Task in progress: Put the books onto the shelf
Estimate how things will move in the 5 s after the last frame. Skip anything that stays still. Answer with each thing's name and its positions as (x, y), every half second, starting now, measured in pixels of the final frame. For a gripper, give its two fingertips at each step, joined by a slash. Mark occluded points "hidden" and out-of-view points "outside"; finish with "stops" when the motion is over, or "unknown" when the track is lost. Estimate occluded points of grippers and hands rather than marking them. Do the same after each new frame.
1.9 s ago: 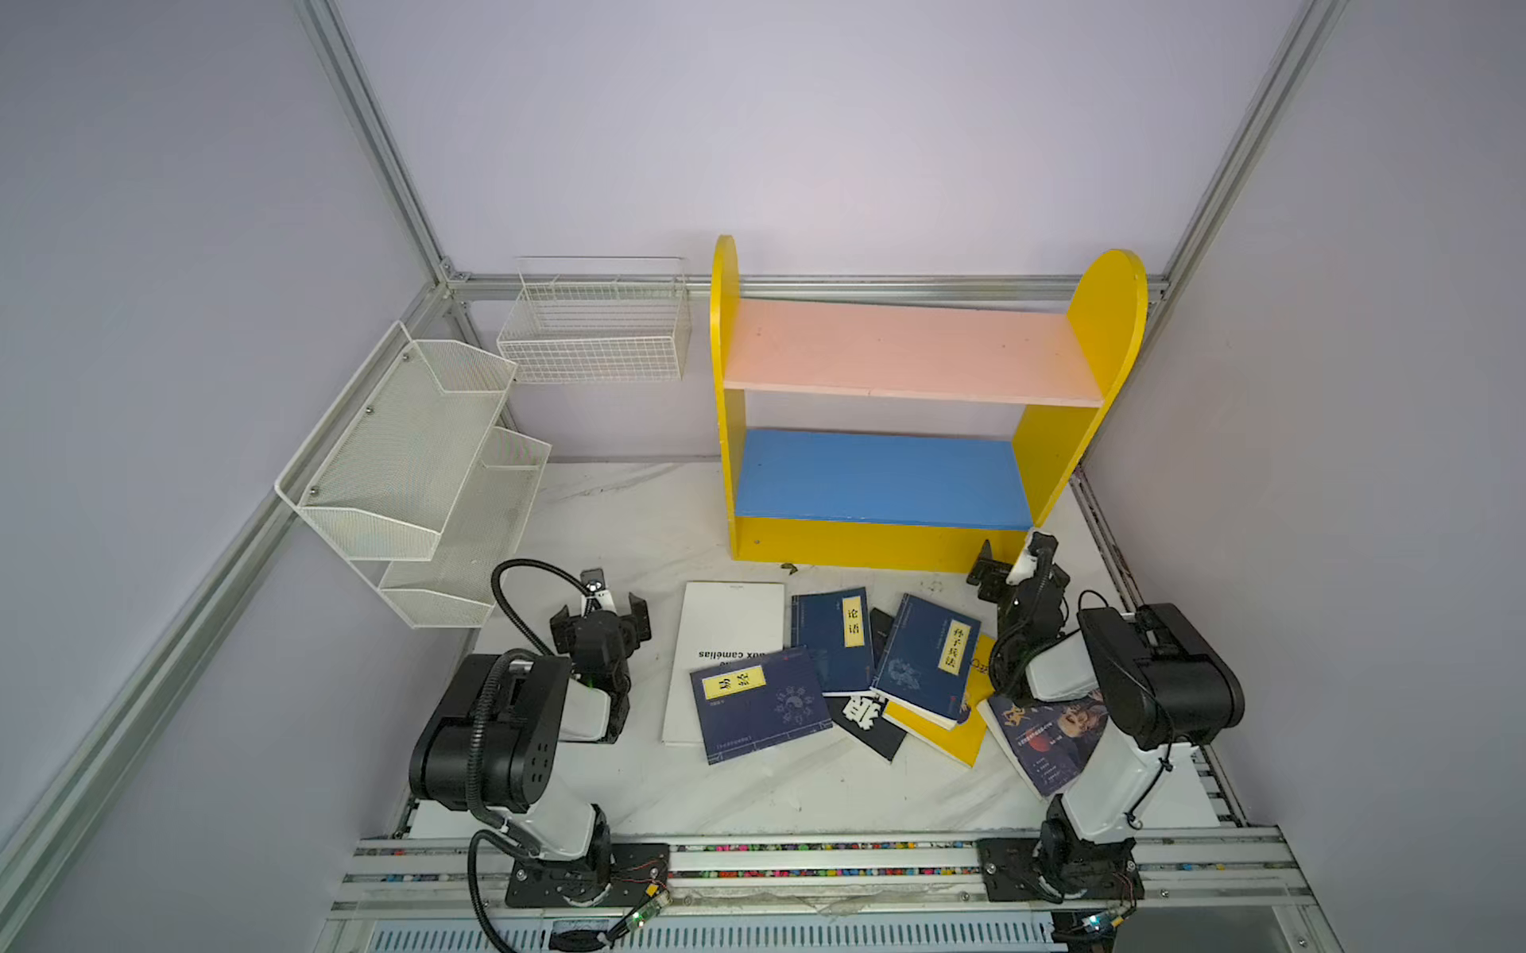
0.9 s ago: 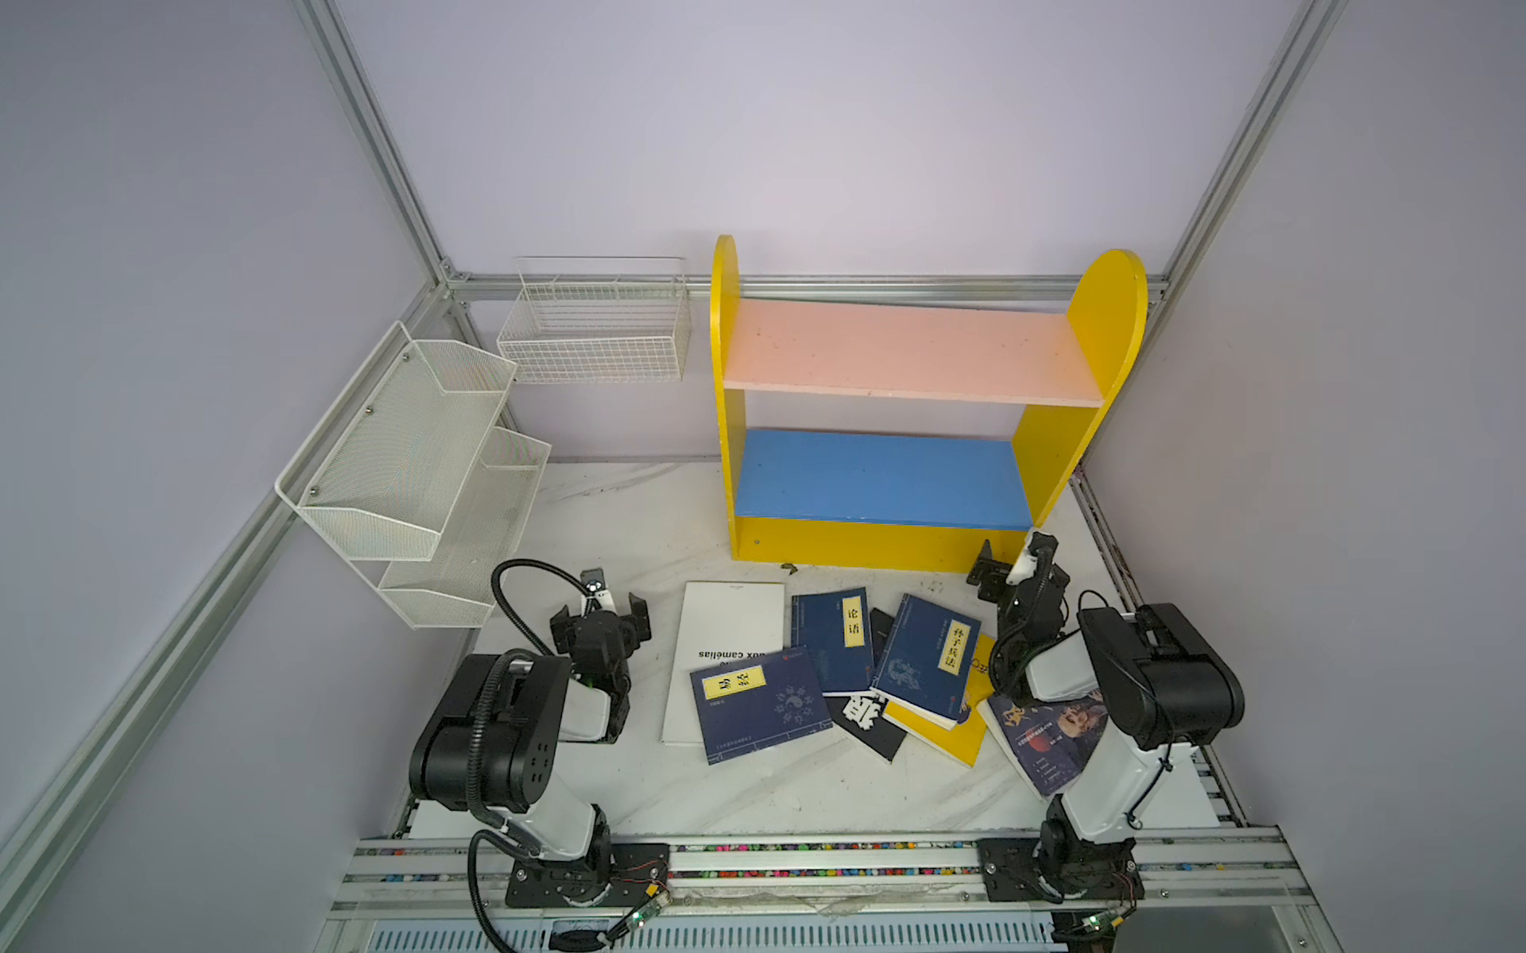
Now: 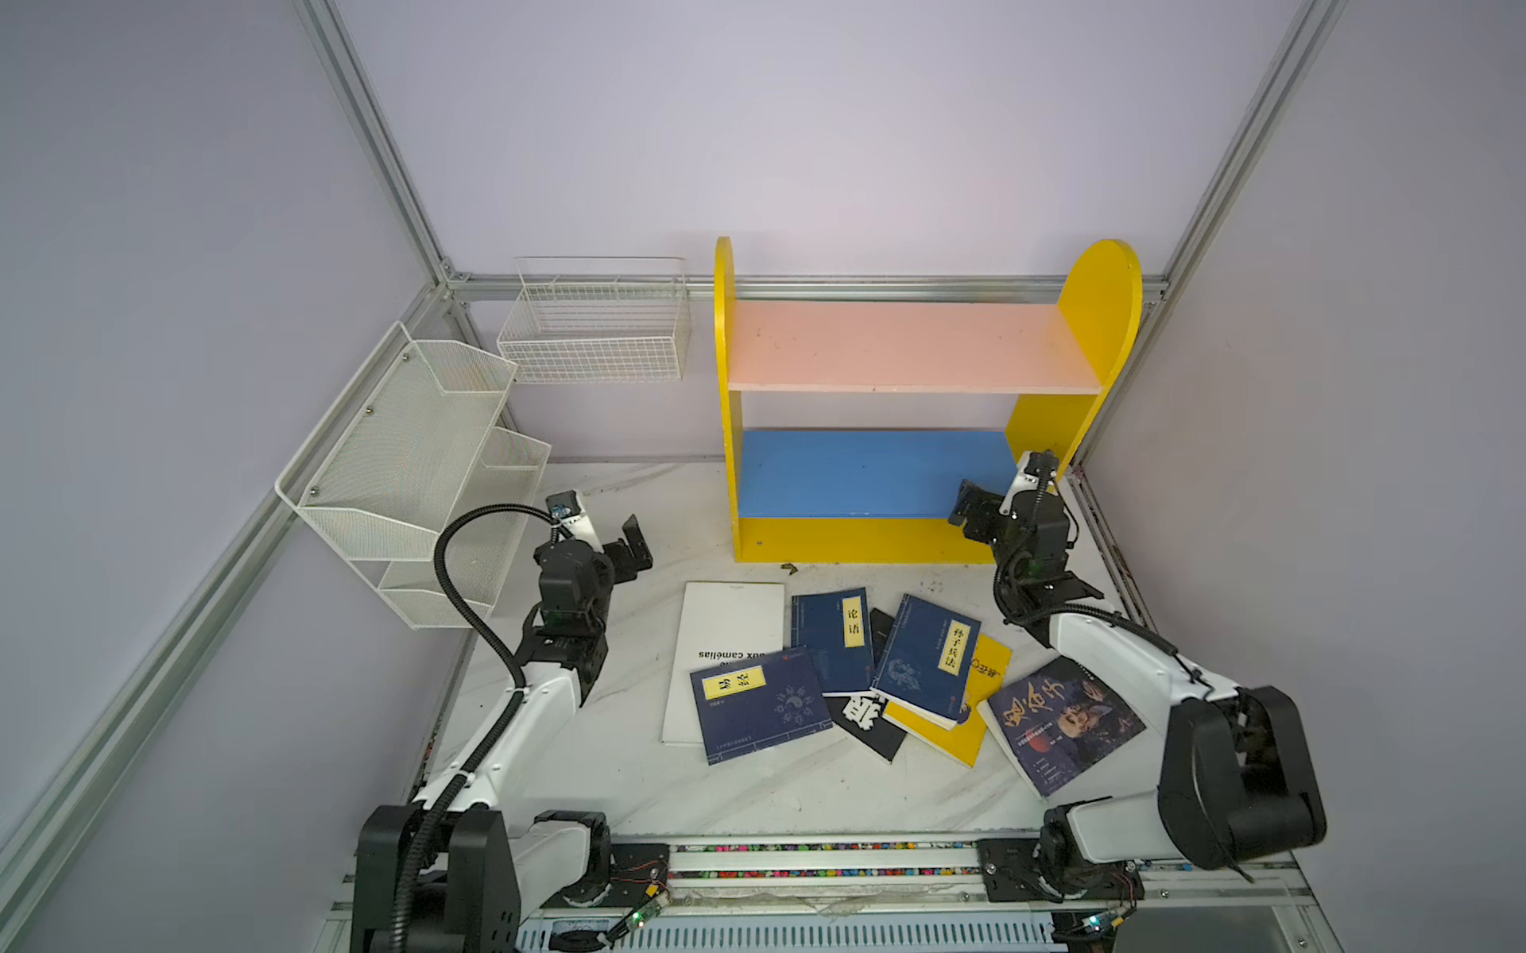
dark navy book with yellow label: (761, 703) (761, 703) (761, 703) (761, 703) (761, 703) (761, 704) (762, 704) (764, 703) (784, 647) (800, 596) (808, 565)
robot's left gripper: (572, 533)/(635, 519) (652, 585)/(694, 552) (663, 593)/(696, 564) (659, 662)/(703, 629) (686, 689)/(735, 662) (686, 700)/(735, 671) (700, 709)/(747, 679) (708, 700)/(753, 671) (699, 699)/(746, 672) (744, 638)/(773, 616) (775, 588)/(780, 581)
robot's right gripper: (963, 483)/(1019, 499) (842, 541)/(885, 565) (832, 543)/(874, 566) (873, 578)/(928, 602) (906, 629)/(958, 655) (820, 683)/(860, 690) (798, 708)/(834, 715) (790, 719)/(810, 725) (801, 675)/(805, 678) (841, 595)/(845, 598) (845, 578)/(847, 581)

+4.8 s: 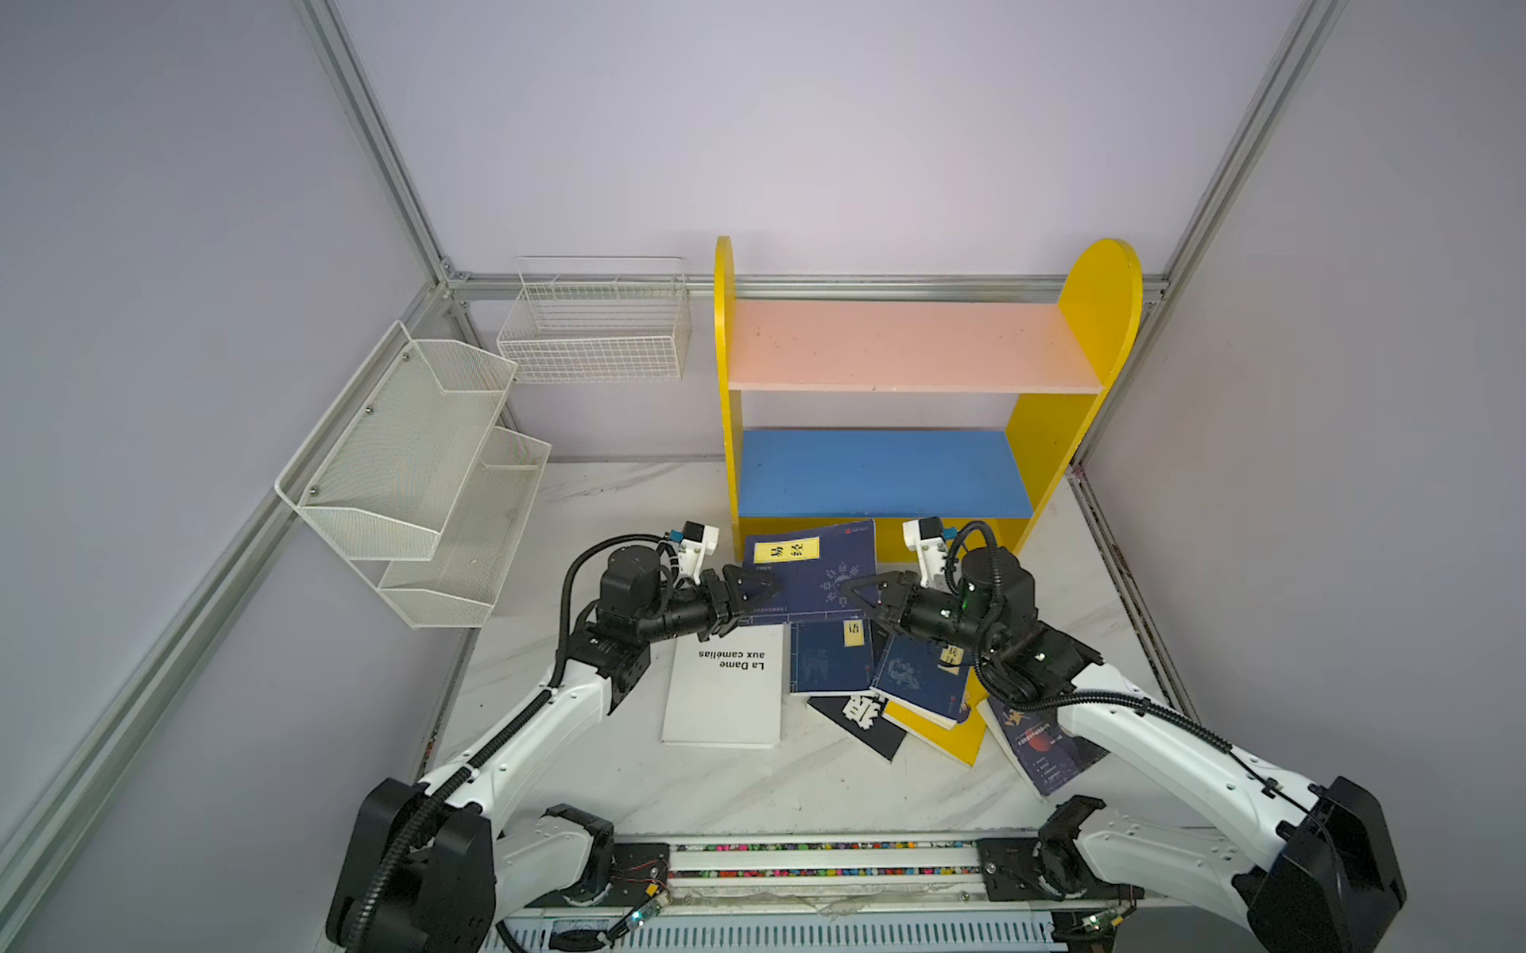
dark navy book with yellow label: (808, 574) (808, 550) (815, 519) (813, 492) (805, 482) (801, 475) stops
robot's left gripper: (768, 601)/(781, 585) (781, 565)/(782, 563) (775, 546)/(781, 532) (716, 540)/(746, 512) (702, 549)/(738, 520) (696, 544)/(732, 514) stops
robot's right gripper: (840, 589)/(843, 591) (841, 571)/(849, 582) (848, 545)/(850, 549) (858, 484)/(861, 487) (838, 494)/(841, 497) (835, 481)/(837, 483) (825, 476)/(828, 479) (823, 475)/(826, 478) (819, 478)/(840, 489) (832, 477)/(866, 490) (817, 482)/(846, 492)

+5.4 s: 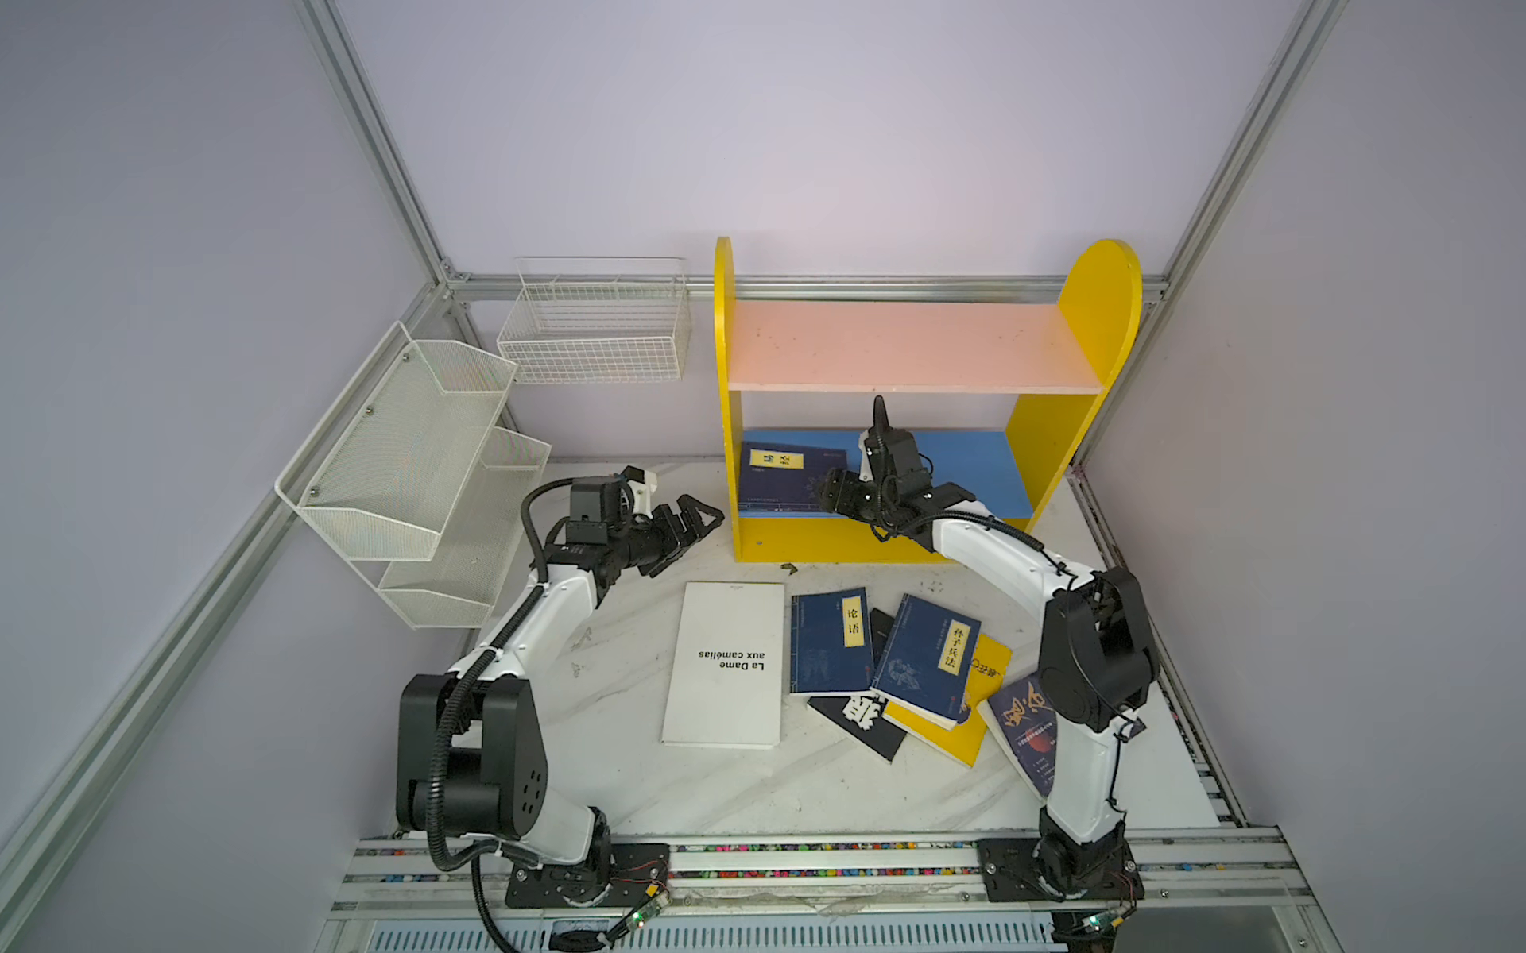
blue book with yellow label: (832, 641) (832, 641) (832, 641) (820, 644) (815, 646) (806, 646) (806, 646) (826, 620) (835, 596) (823, 569) (814, 549)
robot's left gripper: (688, 544)/(722, 515) (717, 558)/(756, 537) (764, 597)/(806, 581) (782, 613)/(824, 592) (783, 618)/(824, 594) (775, 617)/(817, 593) (771, 608)/(812, 583) (768, 573)/(803, 554) (779, 566)/(809, 553) (793, 552)/(812, 540) (803, 526)/(805, 524)
robot's right gripper: (816, 488)/(853, 499) (860, 576)/(896, 587) (847, 610)/(878, 617) (848, 610)/(859, 613) (828, 608)/(854, 614) (829, 605)/(835, 606) (825, 593)/(831, 594) (845, 562)/(850, 564) (854, 535)/(858, 537) (851, 510)/(854, 512) (841, 496)/(843, 499)

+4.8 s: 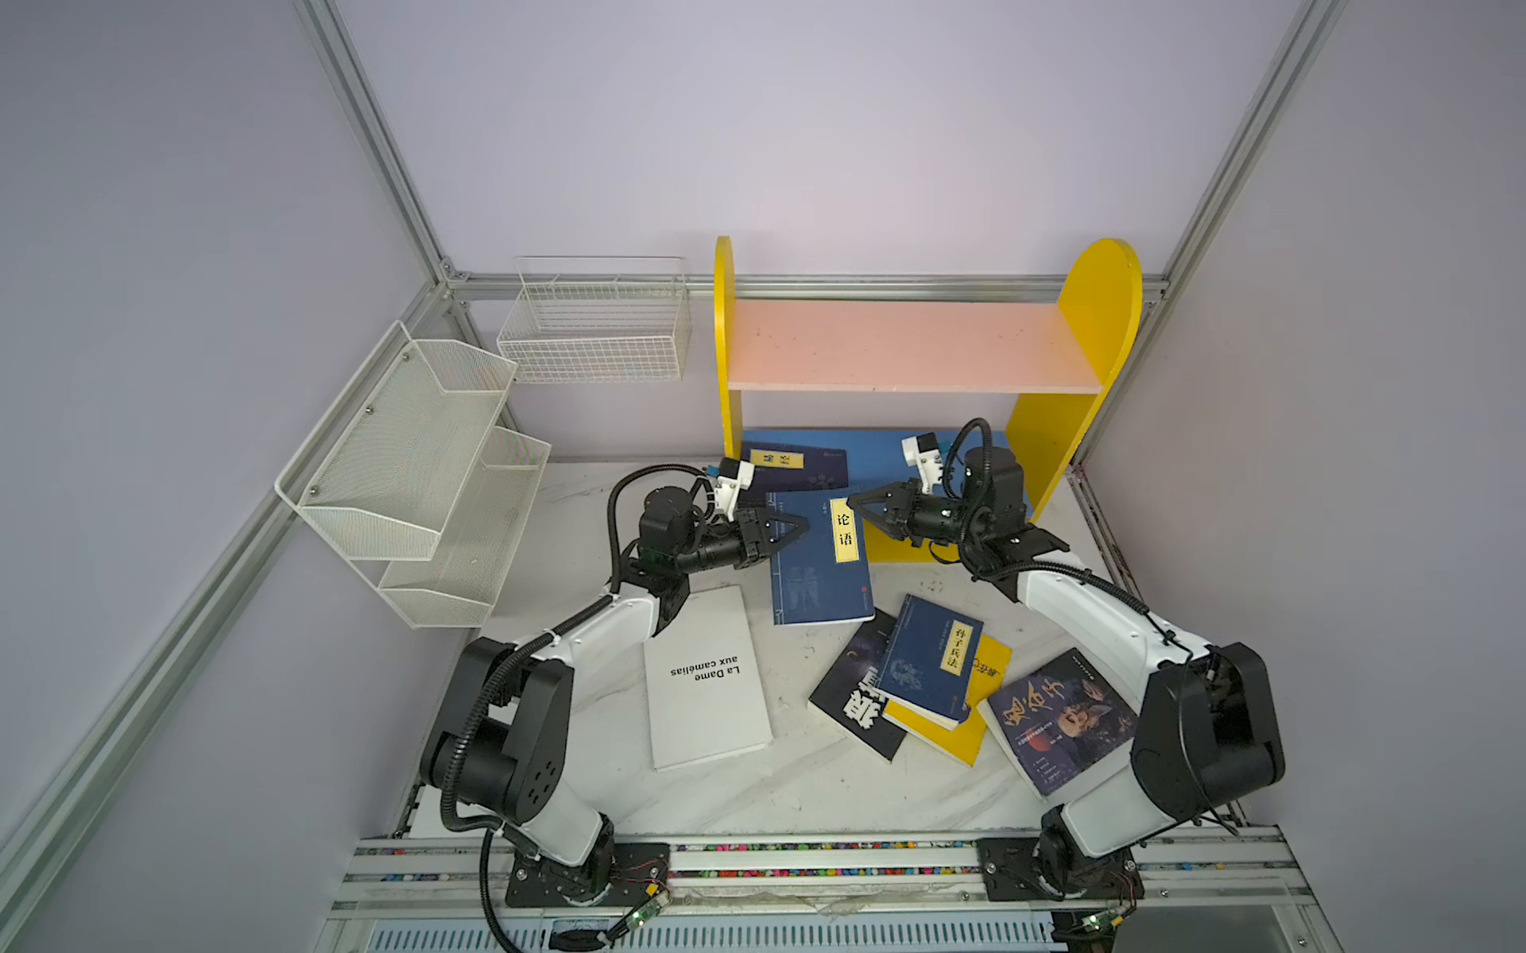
blue book with yellow label: (820, 558) (806, 536) (789, 500) (806, 450) (815, 448) (817, 443) (827, 434) (811, 465) (796, 462) stops
robot's left gripper: (803, 530)/(809, 526) (789, 513)/(791, 511) (766, 483)/(768, 480) (784, 441)/(786, 437) (794, 430)/(796, 427) (792, 432)/(802, 417) (703, 470)/(741, 431) (627, 547)/(670, 504) (631, 554)/(673, 511) (638, 558)/(679, 516) (647, 555)/(686, 513)
robot's right gripper: (847, 502)/(849, 505) (841, 476)/(853, 494) (853, 494)/(868, 521) (851, 472)/(853, 501) (844, 465)/(844, 490) (843, 470)/(842, 476) (850, 453)/(852, 457) (840, 480)/(843, 483) (825, 480)/(828, 482) stops

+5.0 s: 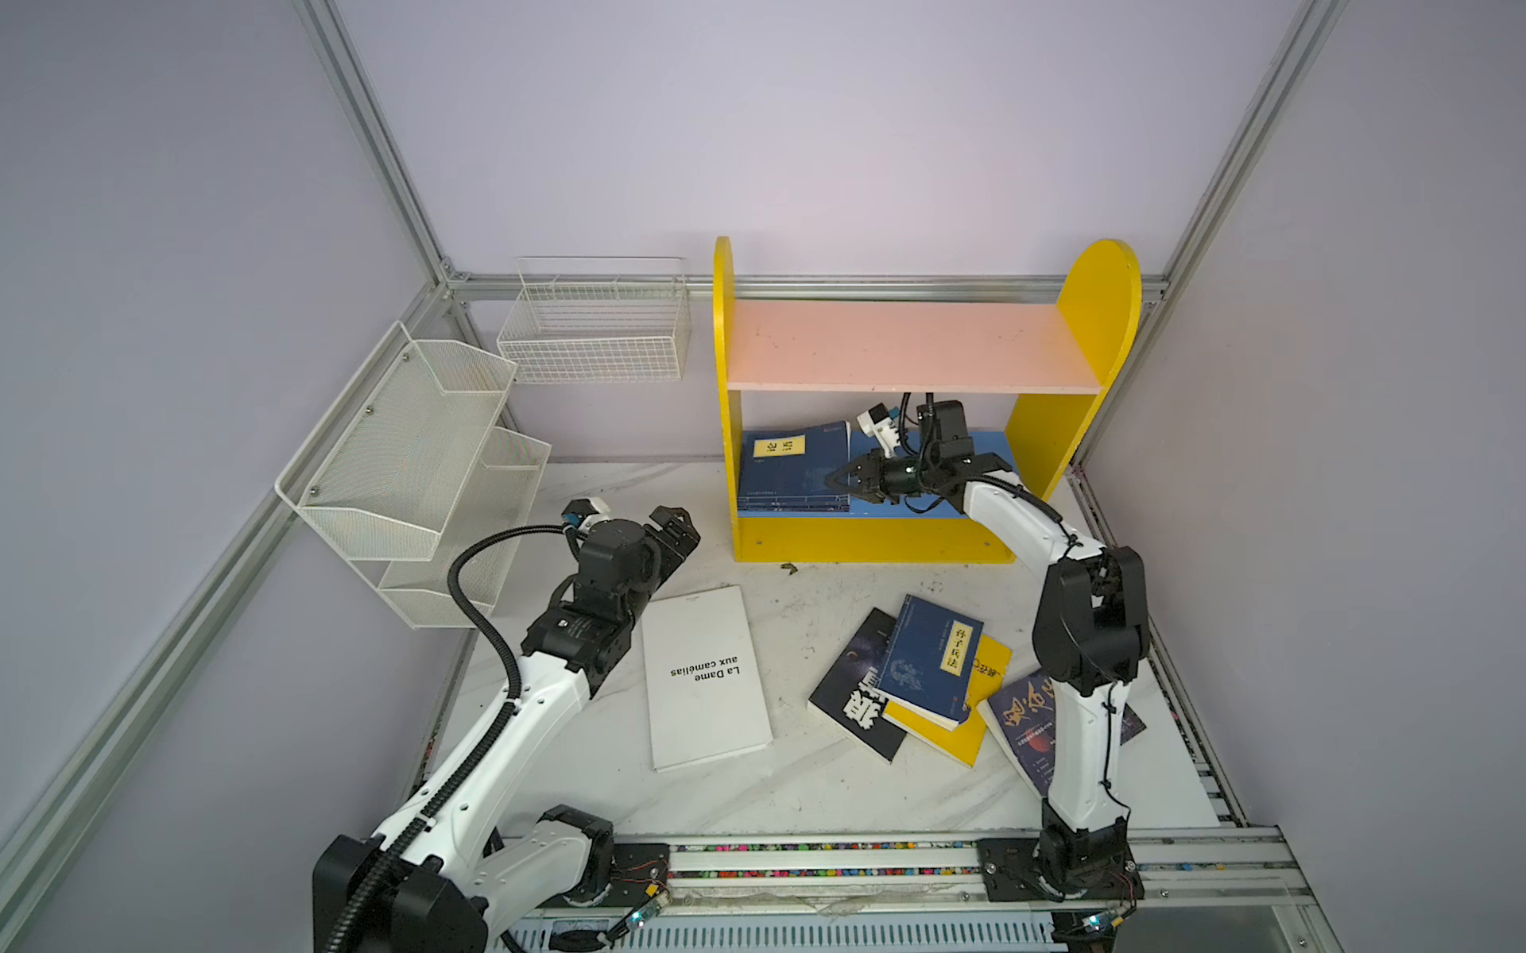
robot's left gripper: (647, 555)/(686, 513) (651, 558)/(690, 516) (654, 559)/(692, 517) (655, 561)/(693, 518) (658, 564)/(696, 521) (655, 566)/(694, 524) (626, 656)/(671, 613) (636, 699)/(686, 662) (653, 701)/(701, 666) (656, 700)/(702, 665) (671, 680)/(709, 640)
robot's right gripper: (824, 482)/(827, 483) (822, 477)/(826, 480) (819, 481)/(835, 490) (836, 482)/(864, 492) (836, 485)/(847, 489) (824, 481)/(851, 490) (810, 533)/(852, 539) (752, 626)/(786, 624) (734, 649)/(748, 648) (731, 634)/(736, 635) (742, 613)/(744, 613)

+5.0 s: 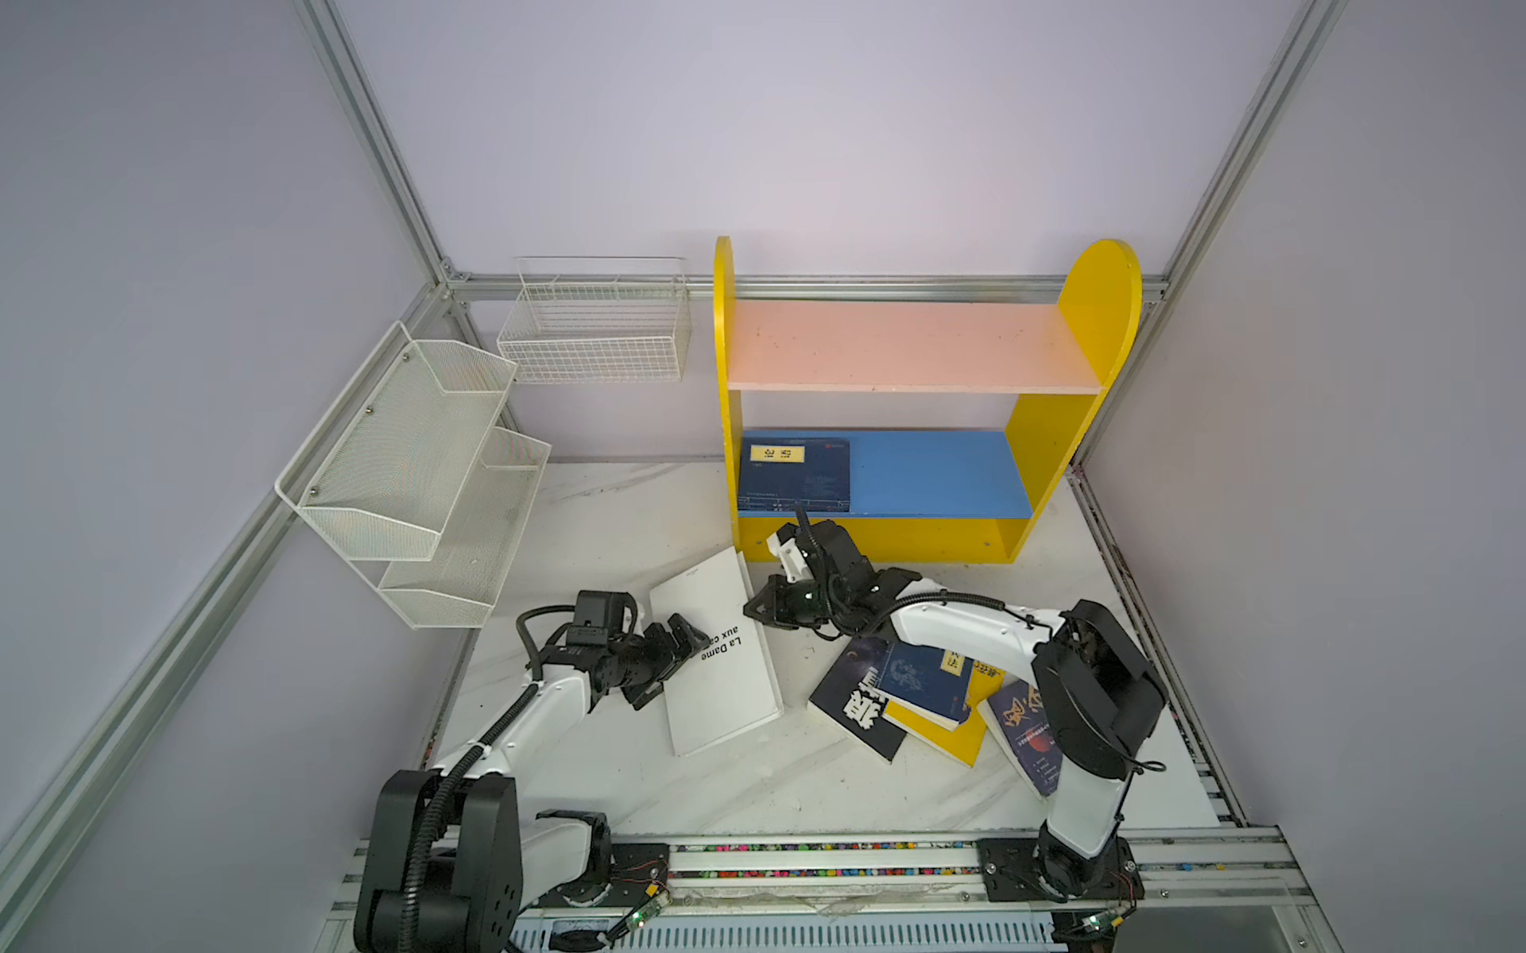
white book with black title: (715, 650) (732, 622) (740, 608) (738, 597) (733, 585) (725, 570) (708, 541) (646, 507) (649, 519) (679, 565) (711, 589)
robot's left gripper: (671, 680)/(709, 640) (690, 647)/(713, 609) (701, 623)/(721, 594) (715, 591)/(719, 575) (706, 574)/(716, 558) (702, 568)/(710, 558) (691, 540)/(697, 534) (624, 495)/(639, 497) (629, 508)/(645, 513) (679, 570)/(694, 578) (713, 597)/(725, 608)
robot's right gripper: (742, 613)/(744, 613) (763, 584)/(764, 585) (777, 566)/(778, 568) (781, 551)/(782, 552) (778, 550)/(779, 551) (771, 536)/(772, 537) (768, 514)/(771, 521) (766, 458)/(780, 485) (765, 435)/(777, 484) (783, 447)/(791, 502) (785, 487)/(796, 548)

